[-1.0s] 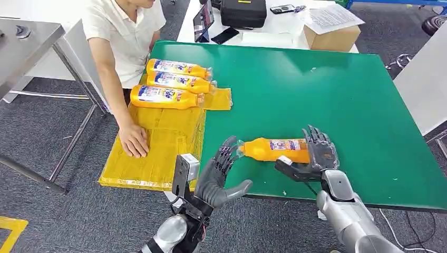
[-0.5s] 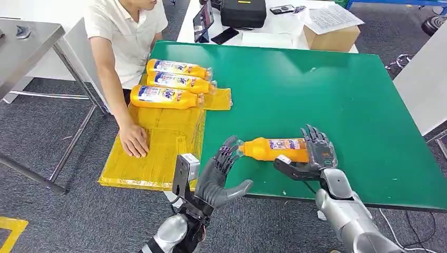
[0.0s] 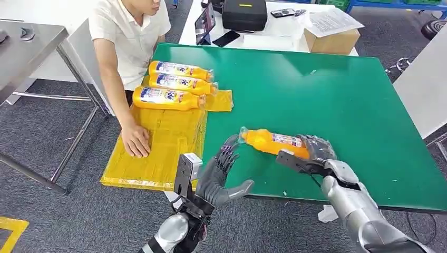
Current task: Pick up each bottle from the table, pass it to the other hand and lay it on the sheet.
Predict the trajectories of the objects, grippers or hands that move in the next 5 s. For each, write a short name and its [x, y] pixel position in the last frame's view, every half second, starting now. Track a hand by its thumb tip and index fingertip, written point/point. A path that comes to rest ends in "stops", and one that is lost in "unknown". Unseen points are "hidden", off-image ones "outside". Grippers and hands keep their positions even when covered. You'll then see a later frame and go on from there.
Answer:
orange detergent bottle: [277, 144] [284, 142] [257, 150] [230, 159] [217, 161] [208, 160] [194, 157] [175, 154] [173, 151] [180, 149] [181, 151]
left robot hand: [253, 182]/[237, 136] [251, 182]/[235, 136] [241, 184]/[222, 141] [230, 185]/[208, 146] [223, 182]/[196, 143] [223, 175]/[201, 137] [210, 166]/[192, 135] [187, 157]/[173, 134] [179, 158]/[175, 134] [180, 165]/[188, 133] [187, 166]/[196, 137]
right robot hand: [288, 156]/[296, 136] [295, 158]/[305, 140] [266, 172]/[274, 146] [237, 185]/[243, 152] [223, 189]/[229, 157] [219, 187]/[221, 155] [214, 194]/[215, 156] [207, 206]/[209, 159] [276, 192]/[285, 143] [371, 168]/[389, 121] [370, 169]/[385, 126]
human hand on the left: [149, 136]/[150, 152] [149, 138]/[150, 154] [148, 137]/[149, 153] [147, 137]/[148, 153] [147, 136]/[148, 152] [147, 136]/[148, 152] [142, 136]/[143, 151] [135, 135]/[135, 148] [131, 128]/[128, 138] [129, 119]/[122, 127] [129, 119]/[122, 127]

